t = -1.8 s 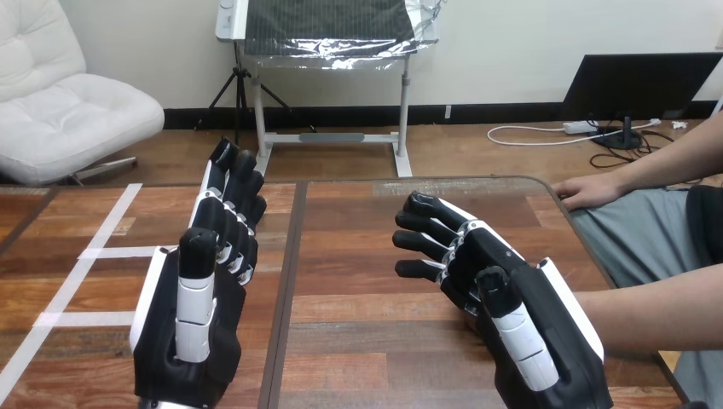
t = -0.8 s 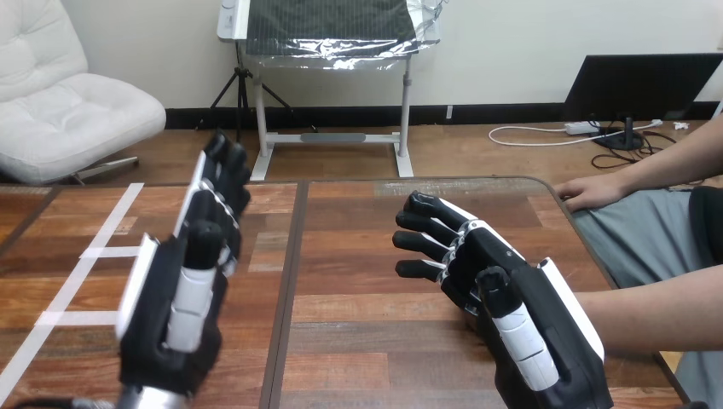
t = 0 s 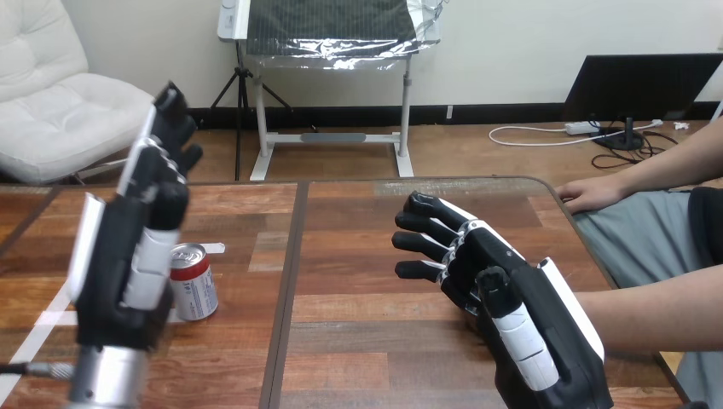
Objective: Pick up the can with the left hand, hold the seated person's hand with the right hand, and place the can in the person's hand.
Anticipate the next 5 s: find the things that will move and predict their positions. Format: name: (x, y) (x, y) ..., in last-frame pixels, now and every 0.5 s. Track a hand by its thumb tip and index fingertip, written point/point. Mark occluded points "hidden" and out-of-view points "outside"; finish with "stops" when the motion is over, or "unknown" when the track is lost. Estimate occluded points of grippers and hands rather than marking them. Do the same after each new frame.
left robot hand: (174, 184)/(171, 85) (152, 165)/(141, 69) (158, 155)/(116, 55) (183, 148)/(124, 60) (198, 171)/(142, 94) (212, 194)/(160, 129) (221, 212)/(169, 149) (228, 227)/(172, 160) (233, 242)/(175, 172) (236, 254)/(178, 187) (239, 268)/(184, 207)

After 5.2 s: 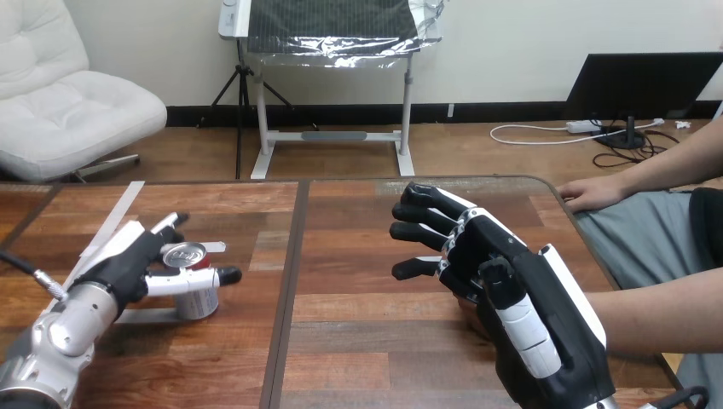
red and silver can: (191, 281) (191, 281) (191, 281) (191, 280) (191, 279) (190, 279) (188, 276) (187, 271) stops
left robot hand: (239, 275)/(186, 217) (238, 282)/(188, 230) (235, 290)/(189, 240) (230, 298)/(190, 242) (224, 300)/(191, 243) (216, 297)/(193, 242) (210, 286)/(196, 240) (210, 280)/(193, 237) stops

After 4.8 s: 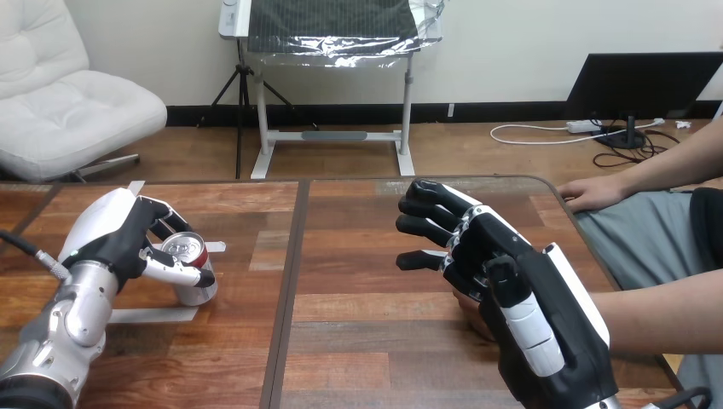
red and silver can: (190, 269) (197, 271) (206, 271) (228, 258) (241, 242) (248, 221) (257, 195) (269, 176) (280, 162) (282, 166) (285, 169)
left robot hand: (214, 279)/(195, 235) (219, 282)/(200, 236) (227, 282)/(209, 235) (249, 270)/(230, 218) (261, 257)/(247, 206) (267, 239)/(251, 184) (276, 215)/(262, 156) (289, 198)/(277, 134) (300, 186)/(290, 119) (302, 190)/(293, 124) (305, 194)/(296, 128)
right robot hand: (499, 262)/(410, 188) (475, 283)/(410, 201) (459, 295)/(420, 206) (470, 280)/(456, 172) (491, 276)/(487, 163) (508, 273)/(515, 157) (523, 277)/(531, 162) (539, 282)/(548, 171) (554, 289)/(563, 182) (557, 306)/(559, 204) (558, 328)/(549, 228)

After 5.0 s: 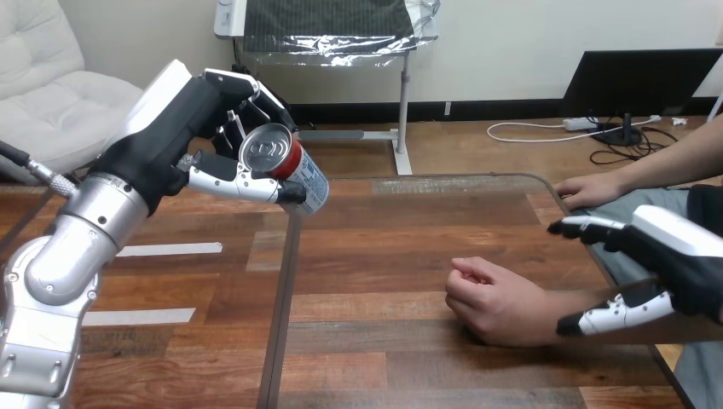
red and silver can: (285, 169) (287, 170) (289, 171) (290, 173) (290, 175) (290, 179) stops
left robot hand: (305, 194)/(296, 128) (306, 194)/(298, 128) (308, 195)/(300, 128) (309, 197)/(300, 130) (310, 199)/(300, 133) (309, 203)/(300, 137) stops
right robot hand: (558, 328)/(549, 228) (563, 348)/(541, 248) (570, 364)/(534, 263) (579, 371)/(534, 270) (585, 373)/(537, 275) (587, 370)/(543, 278) (583, 365)/(548, 280) (581, 362)/(551, 284) (578, 358)/(552, 286) (571, 356)/(550, 287) (565, 356)/(548, 288)

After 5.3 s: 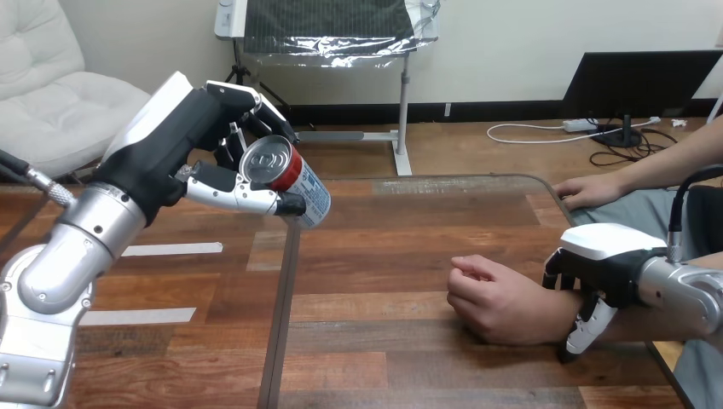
red and silver can: (286, 182) (286, 182) (286, 182) (286, 182) (286, 182) (286, 183) (287, 186) (293, 191) (306, 189) (319, 189) (331, 198)
left robot hand: (304, 206)/(296, 140) (304, 204)/(296, 140) (304, 204)/(296, 140) (304, 204)/(296, 140) (304, 204)/(296, 140) (304, 205)/(296, 141) (305, 209)/(297, 144) (311, 211)/(302, 148) (324, 207)/(313, 146) (336, 205)/(324, 148) (348, 212)/(336, 160)
right robot hand: (563, 357)/(546, 287) (559, 358)/(543, 286) (559, 358)/(542, 285) (558, 359)/(542, 285) (558, 361)/(543, 286) (560, 364)/(545, 286) (561, 362)/(546, 285) (557, 354)/(548, 280) (549, 335)/(543, 260) (538, 316)/(535, 239) (530, 307)/(526, 230)
human hand on the left: (452, 260)/(456, 272) (451, 261)/(455, 273) (448, 262)/(454, 275) (448, 263)/(454, 275) (448, 264)/(454, 275) (450, 263)/(454, 274) (452, 258)/(453, 272) (454, 247)/(441, 266) (455, 216)/(405, 265) (453, 190)/(382, 263) (445, 177)/(371, 262)

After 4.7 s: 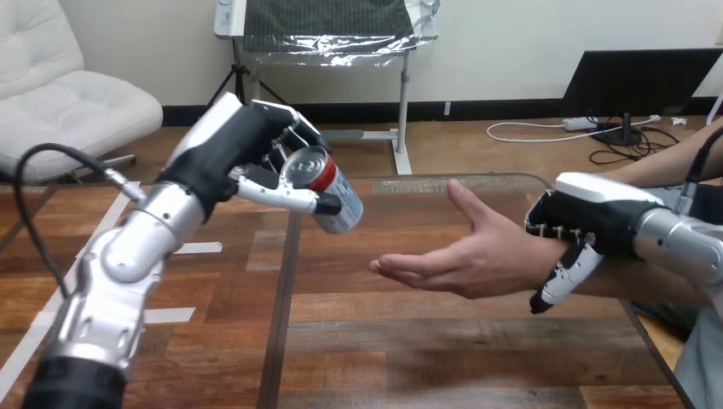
red and silver can: (323, 190) (337, 203) (355, 218) (375, 225) (388, 223) (397, 213) (403, 202) (405, 195) (408, 189) (413, 186) (420, 184)
left robot hand: (340, 206)/(328, 150) (354, 217)/(341, 166) (371, 229)/(359, 181) (391, 236)/(378, 189) (408, 233)/(393, 185) (418, 224)/(404, 175) (425, 214)/(411, 164) (428, 206)/(413, 155) (438, 178)/(421, 134) (454, 140)/(436, 104) (448, 115)/(433, 95)
right robot hand: (534, 310)/(531, 232) (528, 305)/(523, 228) (517, 304)/(514, 229) (504, 299)/(499, 226) (490, 297)/(487, 223) (487, 295)/(483, 220) (487, 293)/(483, 217) (486, 289)/(483, 212) (471, 275)/(476, 198) (446, 260)/(468, 184) (439, 241)/(465, 181)
human hand on the left: (451, 181)/(376, 261) (441, 175)/(367, 262) (429, 181)/(360, 271) (413, 174)/(346, 266) (404, 171)/(361, 242) (409, 161)/(369, 227) (418, 151)/(374, 217) (420, 145)/(376, 212) (424, 138)/(378, 203) (438, 136)/(384, 194) (438, 134)/(389, 191)

